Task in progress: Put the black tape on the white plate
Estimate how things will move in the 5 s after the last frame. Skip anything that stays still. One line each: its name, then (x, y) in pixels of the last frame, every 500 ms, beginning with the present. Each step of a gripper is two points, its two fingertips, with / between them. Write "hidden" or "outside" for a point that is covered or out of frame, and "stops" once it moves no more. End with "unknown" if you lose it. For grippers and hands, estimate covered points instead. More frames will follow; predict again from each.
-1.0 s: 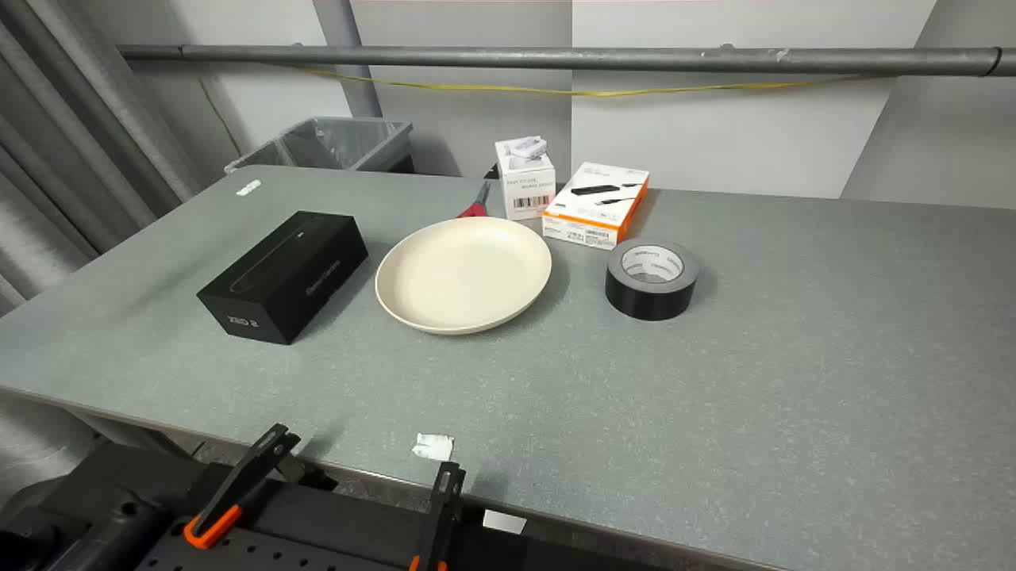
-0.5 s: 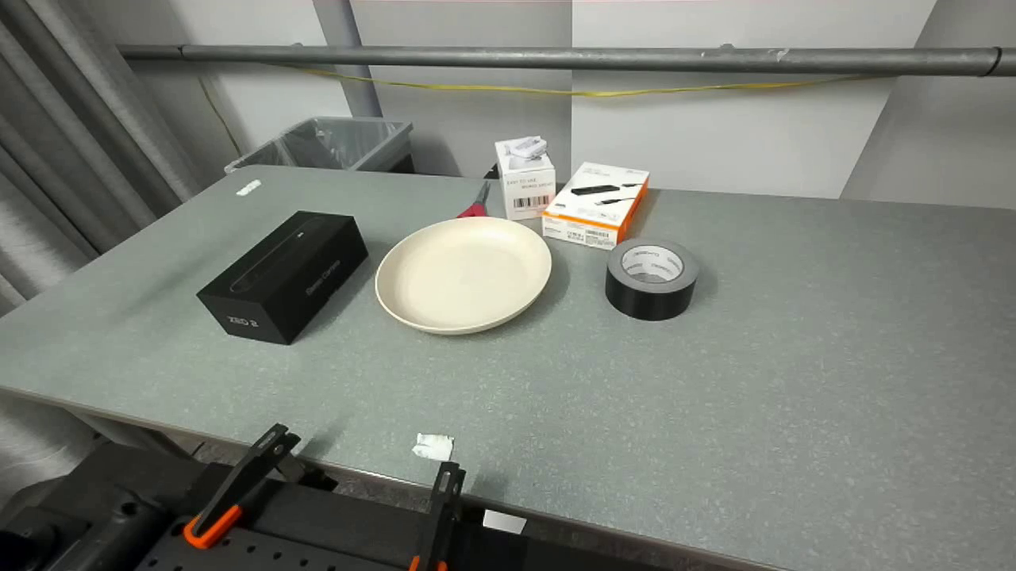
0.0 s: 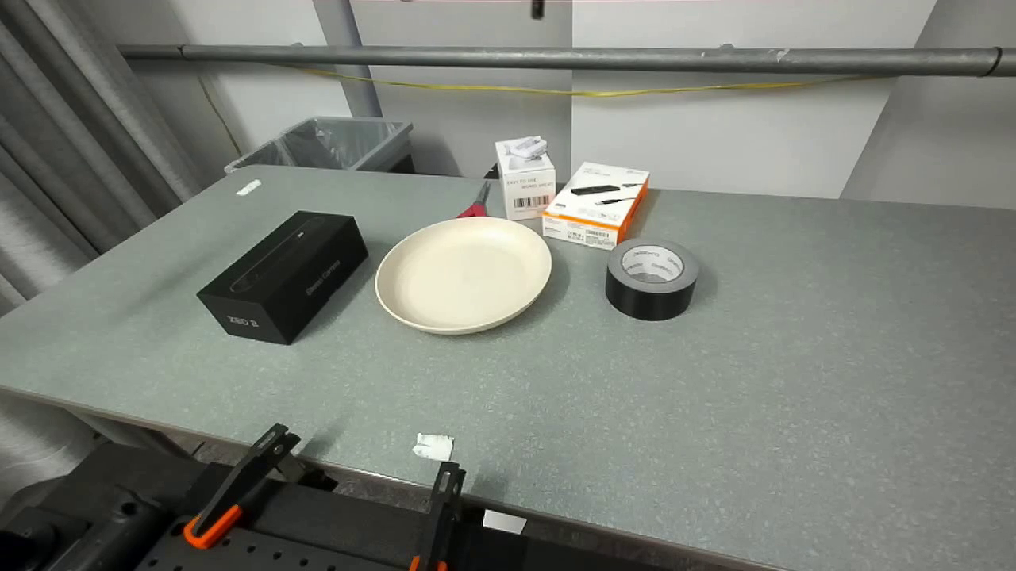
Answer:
black tape roll: (651, 279) (651, 279) (651, 279) (651, 279) (651, 279) (651, 279) (652, 276) (619, 257) (541, 241) (484, 245) (474, 256)
robot gripper: (406, 0)/(537, 16) (513, 126)/(619, 141) (557, 190)/(648, 203) (568, 223)/(651, 233) (570, 255)/(643, 266) (591, 255)/(661, 266) (602, 260)/(638, 265) (572, 246)/(593, 248) (494, 236)/(515, 236) (437, 243)/(465, 239) (424, 252)/(469, 245)

